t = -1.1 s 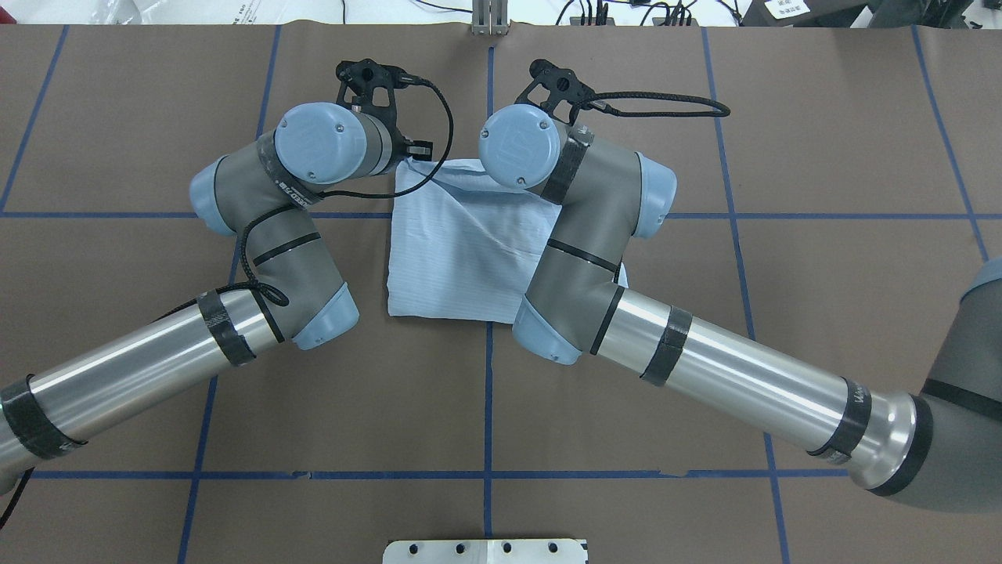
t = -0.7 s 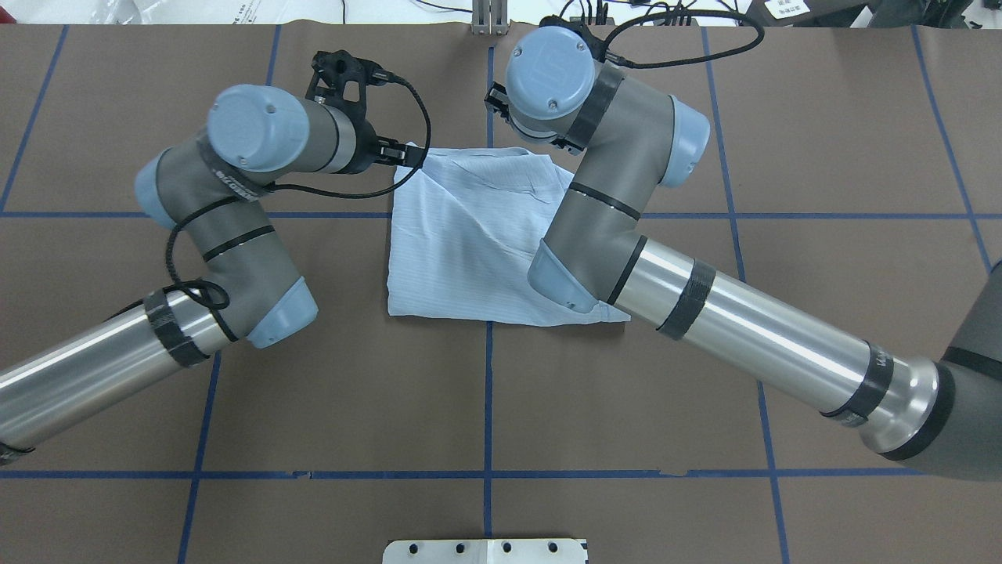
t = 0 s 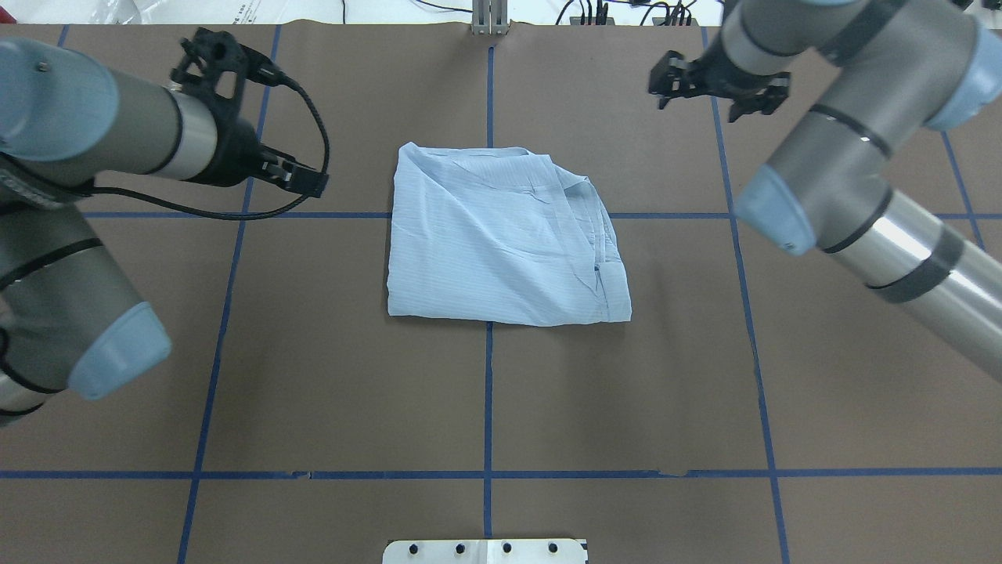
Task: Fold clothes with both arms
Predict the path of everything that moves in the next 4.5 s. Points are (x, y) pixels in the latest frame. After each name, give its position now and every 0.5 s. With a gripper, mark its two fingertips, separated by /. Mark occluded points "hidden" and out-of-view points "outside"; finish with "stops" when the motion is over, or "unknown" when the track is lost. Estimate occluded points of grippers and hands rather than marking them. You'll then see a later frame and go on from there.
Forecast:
robot's left gripper: (267, 152)/(325, 180) (95, 108)/(152, 155) outside outside outside outside outside outside stops
robot's right gripper: (660, 104)/(724, 116) (894, 101)/(961, 95) outside outside outside outside outside outside stops

